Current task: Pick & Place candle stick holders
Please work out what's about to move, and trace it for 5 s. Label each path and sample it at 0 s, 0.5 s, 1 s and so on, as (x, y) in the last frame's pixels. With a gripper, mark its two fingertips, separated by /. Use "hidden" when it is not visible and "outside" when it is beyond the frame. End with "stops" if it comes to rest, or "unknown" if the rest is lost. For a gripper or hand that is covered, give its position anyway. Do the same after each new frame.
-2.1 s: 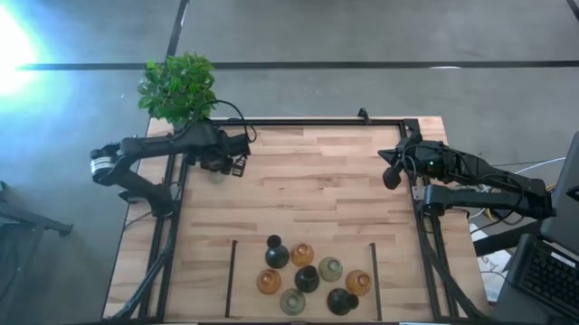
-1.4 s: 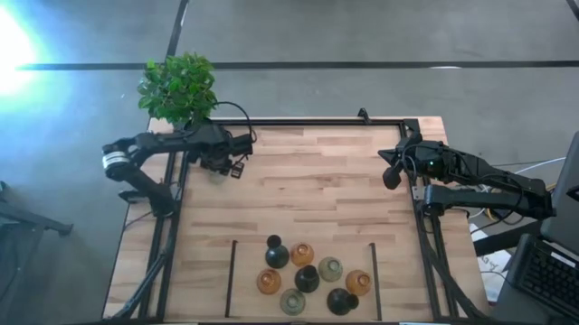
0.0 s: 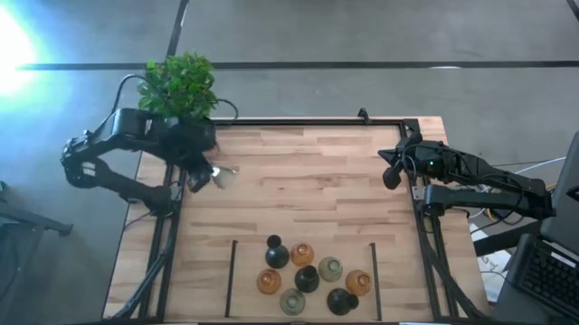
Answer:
green glass candlestick holder: (223, 177) (230, 215) (243, 227) (247, 239) (244, 248) (242, 250) stops
robot's left gripper: (210, 168)/(210, 170) (221, 206)/(221, 208) (236, 221)/(235, 223) (241, 230)/(240, 232) (242, 239)/(241, 241) (242, 243)/(241, 245) (242, 250)/(241, 252) (239, 253)/(237, 255) (240, 253)/(235, 259) stops

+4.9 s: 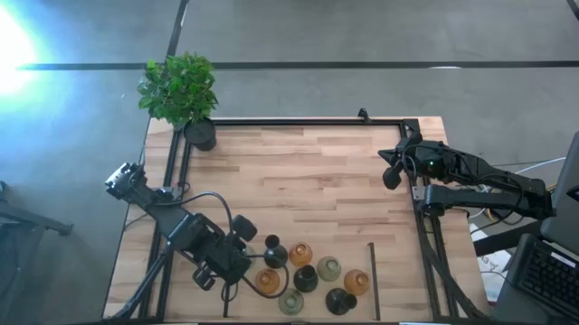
robot's left gripper: (241, 255)/(235, 262) (238, 251)/(230, 261) (236, 249)/(229, 261) (237, 251)/(229, 264) (236, 208)/(236, 210) (202, 153)/(203, 155) (222, 149)/(223, 151) (238, 169)/(238, 171) (240, 180)/(239, 182) (235, 186)/(235, 188) (229, 191)/(229, 192)

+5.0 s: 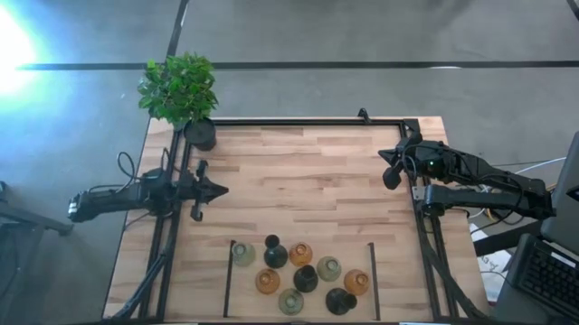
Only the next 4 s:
robot's right gripper: (378, 152)/(378, 152) (378, 152)/(378, 152) (374, 149)/(374, 149) (375, 182)/(375, 182) (370, 192)/(370, 192) (365, 197)/(365, 197) stops

